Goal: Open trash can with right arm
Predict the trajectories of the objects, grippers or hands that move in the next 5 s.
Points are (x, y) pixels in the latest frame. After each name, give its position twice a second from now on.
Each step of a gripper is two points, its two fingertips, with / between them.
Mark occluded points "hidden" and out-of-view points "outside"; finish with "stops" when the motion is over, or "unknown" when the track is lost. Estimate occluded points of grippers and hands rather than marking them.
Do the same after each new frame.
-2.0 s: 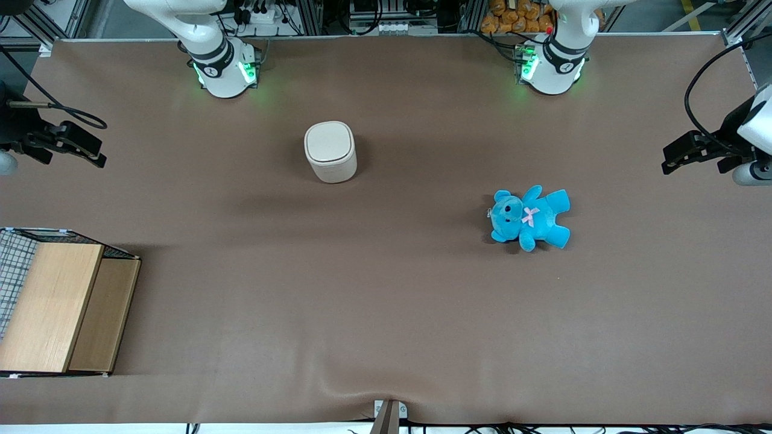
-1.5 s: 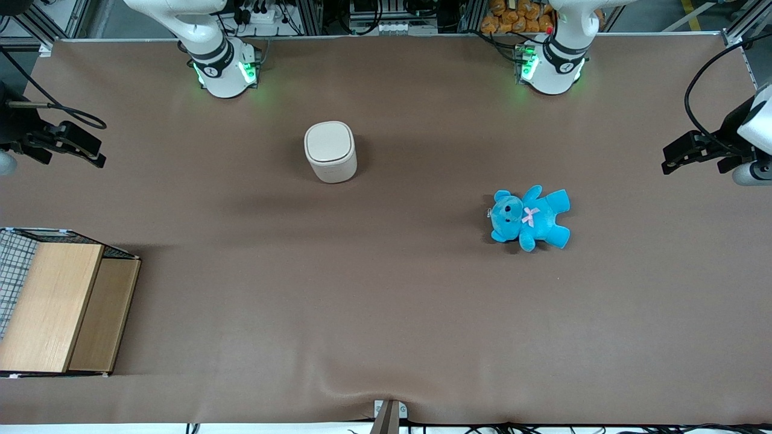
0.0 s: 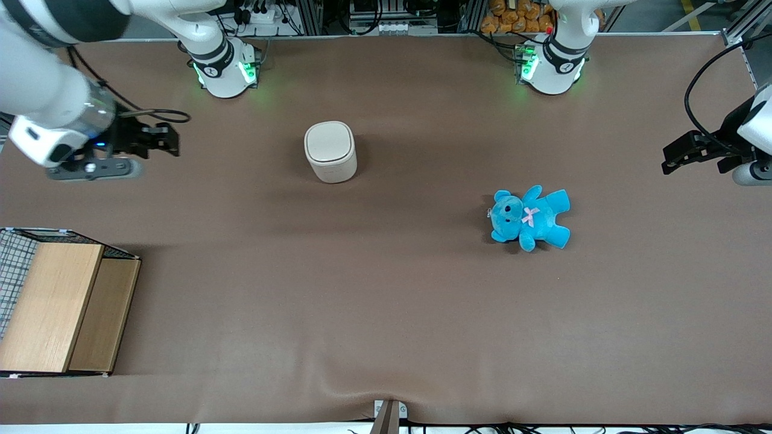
gripper: (149, 154)/(178, 152) (219, 143)/(226, 142) (262, 146)/(262, 146) (288, 150)/(288, 150) (299, 150)/(299, 150) (308, 149)/(308, 149) (312, 144)/(313, 144) stops

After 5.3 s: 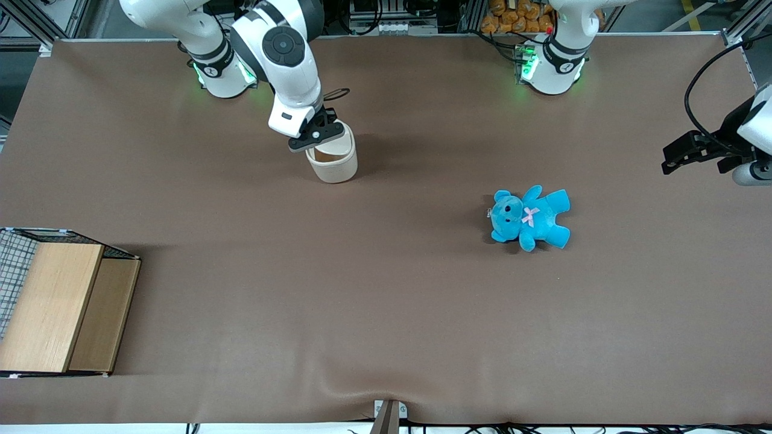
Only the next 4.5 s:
gripper: (315, 137)/(315, 137) (323, 129)/(324, 129) (326, 117)/(334, 116) (266, 133)/(306, 131) (192, 143)/(235, 149) (142, 149)/(184, 154) (114, 148)/(156, 152) (67, 108)/(116, 113) (46, 134)/(96, 140) (41, 140)/(92, 145)

